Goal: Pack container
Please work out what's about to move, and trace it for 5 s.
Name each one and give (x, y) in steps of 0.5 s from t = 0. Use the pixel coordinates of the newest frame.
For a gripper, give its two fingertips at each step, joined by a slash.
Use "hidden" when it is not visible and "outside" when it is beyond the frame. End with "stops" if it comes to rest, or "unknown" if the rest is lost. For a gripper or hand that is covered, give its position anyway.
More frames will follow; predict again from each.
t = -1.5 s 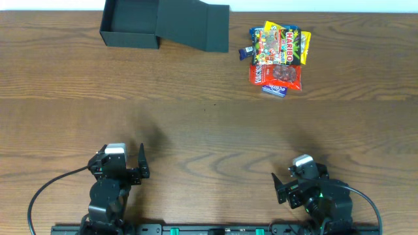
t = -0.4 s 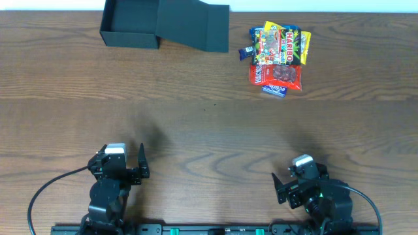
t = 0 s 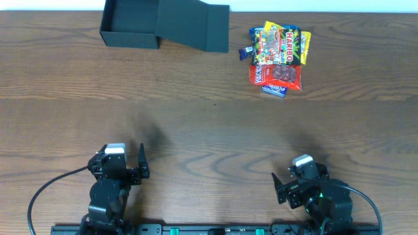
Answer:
dark box with hinged lid: (162, 23) (162, 23) (162, 23) (162, 23) (162, 23) (162, 23) (162, 23) (163, 24) (174, 30) (181, 36) (161, 41)
robot's left gripper: (107, 146)/(141, 146) (107, 146)/(141, 146) (141, 149)/(166, 152) (132, 129)/(159, 127) (115, 62)/(138, 41) (119, 41)/(132, 16) (127, 42)/(137, 18) (129, 37)/(130, 35) (140, 41)/(141, 40) (138, 37)/(139, 37) (123, 42)/(124, 41)

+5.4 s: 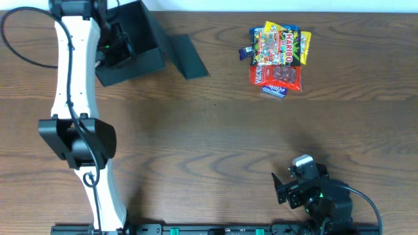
dark box with hinged lid: (145, 44) (160, 52) (176, 60) (185, 67) (185, 67) (185, 67) (185, 67) (184, 67) (181, 69) (178, 70) (176, 72)
robot's left gripper: (134, 61)/(134, 60) (151, 50)/(151, 50) (161, 75)/(161, 74) (165, 89)/(165, 87) (169, 94)/(168, 74) (130, 69)/(152, 45) (114, 78)/(140, 72) (111, 87)/(128, 83) (120, 91)/(121, 91) (123, 100)/(124, 100) (125, 108)/(125, 107)

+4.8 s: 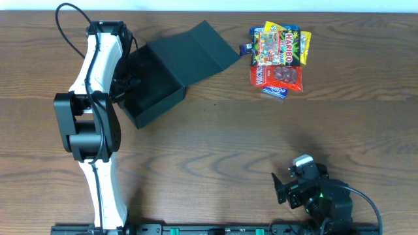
dark box with hinged lid: (173, 73) (181, 69) (190, 66) (201, 65) (208, 66) (208, 66) (208, 66) (208, 66) (205, 67) (200, 68) (195, 67)
robot's left gripper: (122, 106)/(123, 106) (140, 108)/(141, 108) (178, 110)/(178, 110) (206, 117)/(206, 116) (218, 112)/(218, 111) (217, 118)/(225, 93) (210, 115)/(225, 90) (164, 72)/(196, 66) (166, 84)/(181, 86) (164, 87)/(165, 87) (162, 89)/(163, 89)

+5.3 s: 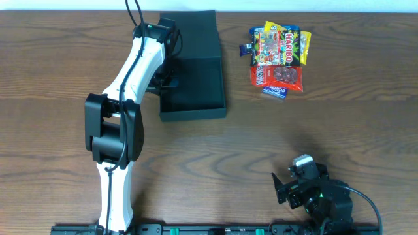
dark box with hinged lid: (191, 67) (195, 71) (196, 79) stops
red Hacks bag: (276, 74) (276, 74) (276, 74) (276, 74) (276, 74) (276, 74) (276, 74) (276, 74) (276, 74) (274, 73) (258, 65)
robot's left gripper: (161, 93)/(161, 93) (167, 97)/(167, 97) (166, 110)/(166, 110) (149, 108)/(178, 110) (139, 85)/(173, 85) (137, 85)/(172, 86) (141, 79)/(175, 79) (127, 56)/(162, 55) (102, 54)/(136, 50) (87, 54)/(121, 47) (84, 54)/(117, 46)
robot's right gripper: (274, 175)/(304, 162) (274, 175)/(304, 162) (274, 175)/(304, 162) (274, 175)/(304, 162) (274, 175)/(304, 162) (262, 165)/(287, 152) (268, 148)/(281, 148) (269, 96)/(288, 114) (269, 70)/(285, 92) (272, 69)/(284, 89) (279, 79)/(281, 84)

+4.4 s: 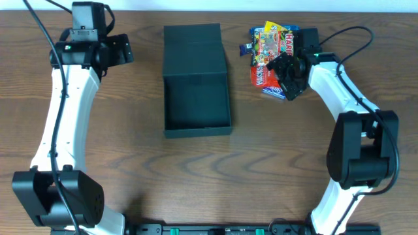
red Hacks bag: (276, 74) (261, 66) (245, 57) (229, 49) (209, 72) (189, 95) (186, 104) stops
colourful Haribo bag: (276, 48) (276, 50) (275, 52) (274, 54) (274, 54) (274, 54) (274, 54) (274, 54) (274, 57) (272, 61) (270, 66)
yellow candy bag: (285, 42) (285, 42) (285, 42) (285, 42) (285, 42) (285, 42) (285, 42) (285, 42) (285, 42) (283, 50) (282, 53)
robot's left gripper: (88, 54)/(122, 47) (84, 54)/(117, 46) (84, 54)/(117, 46) (84, 54)/(117, 46) (72, 54)/(106, 46) (64, 56)/(98, 46) (64, 55)/(98, 46) (66, 55)/(100, 46) (71, 56)/(103, 47) (72, 60)/(105, 51) (72, 60)/(105, 51)
robot's right gripper: (270, 69)/(283, 90) (278, 79)/(282, 85) (278, 81)/(279, 82) (235, 52)/(235, 52) (189, 81)/(189, 81) (191, 97)/(191, 97) (186, 105)/(192, 99) (188, 84)/(209, 74) (269, 6)/(298, 13) (260, 13)/(285, 22) (265, 25)/(289, 32)

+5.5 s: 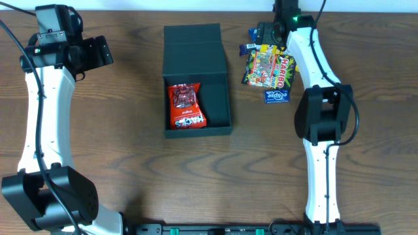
yellow candy bag: (280, 57) (282, 53) (283, 52) (284, 56) (289, 58) (289, 58) (289, 58) (291, 58) (294, 58) (307, 29) (251, 30)
dark blue chocolate bar: (260, 48) (260, 48) (260, 48) (262, 51) (267, 59) stops
robot's right gripper: (261, 36)/(286, 39) outside (259, 18)/(285, 21) (260, 35)/(286, 37) (265, 28)/(293, 29) (285, 37)/(312, 37) (281, 53)/(306, 50) (288, 53)/(293, 53) (293, 53)/(293, 53) (317, 17)/(317, 17) (257, 18)/(257, 18)

